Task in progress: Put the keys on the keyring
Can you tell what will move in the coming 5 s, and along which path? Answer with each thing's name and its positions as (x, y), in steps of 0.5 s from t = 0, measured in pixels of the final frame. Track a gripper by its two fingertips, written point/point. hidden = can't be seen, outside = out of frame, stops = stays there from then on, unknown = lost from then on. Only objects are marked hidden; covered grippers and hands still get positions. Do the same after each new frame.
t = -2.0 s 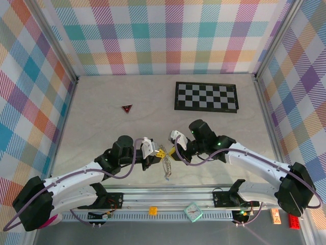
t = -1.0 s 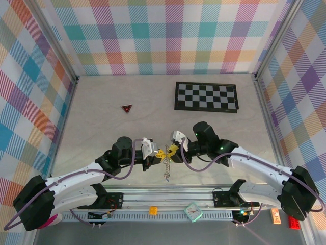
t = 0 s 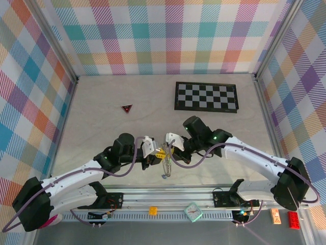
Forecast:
large metal keyring plate: (166, 159) (167, 161) (171, 164) (168, 162) stops
key with blue tag: (164, 177) (169, 183) (177, 180) (171, 178) (170, 181) (168, 181) (166, 180) (168, 182) (171, 183) (173, 181) (171, 180)

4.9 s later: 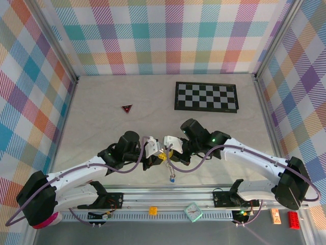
key with green tag: hidden (168, 160) (168, 159) (170, 157) (171, 157) (171, 155) stops

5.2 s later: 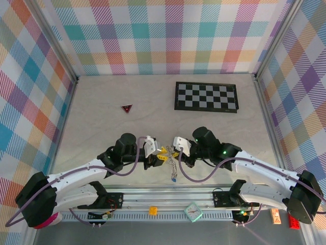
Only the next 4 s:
large metal keyring plate: (172, 161) (166, 158) (160, 150) (155, 142) (161, 145) stops
key with blue tag: (174, 180) (172, 175) (161, 166) (151, 158) (158, 163) (161, 164) stops
key with green tag: (173, 154) (165, 150) hidden hidden (179, 150) stops
robot's left gripper: (167, 153)/(168, 158) (145, 132)/(150, 137) (106, 127)/(117, 128) (108, 128)/(119, 129) (108, 128)/(120, 127) (104, 126)/(116, 124) (101, 127)/(112, 125) (106, 124)/(117, 124) (102, 120)/(119, 118)
robot's right gripper: (173, 155)/(173, 155) (164, 150)/(164, 150) (145, 143)/(145, 143) (168, 142)/(168, 142) (184, 145)/(185, 140) (206, 125)/(212, 121) (215, 121)/(224, 120) (216, 118)/(225, 117) (215, 118)/(225, 117)

